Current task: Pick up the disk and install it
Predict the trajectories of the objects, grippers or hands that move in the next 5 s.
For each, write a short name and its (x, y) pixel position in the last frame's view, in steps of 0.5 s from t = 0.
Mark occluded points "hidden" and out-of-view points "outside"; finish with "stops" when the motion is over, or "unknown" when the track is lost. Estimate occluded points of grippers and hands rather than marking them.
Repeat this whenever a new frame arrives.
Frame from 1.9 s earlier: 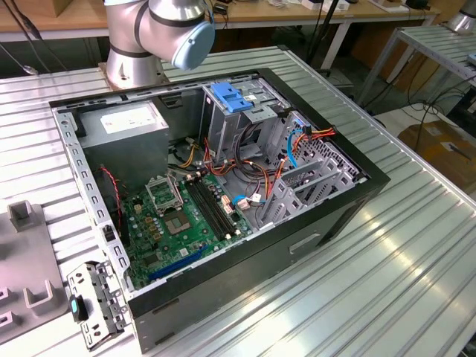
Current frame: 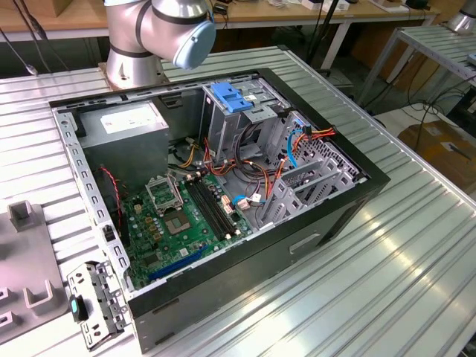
hard disk in blue caddy: hidden hidden hidden hidden (4, 112) (6, 107) (8, 100) (11, 94) (13, 88) (15, 82) (18, 76)

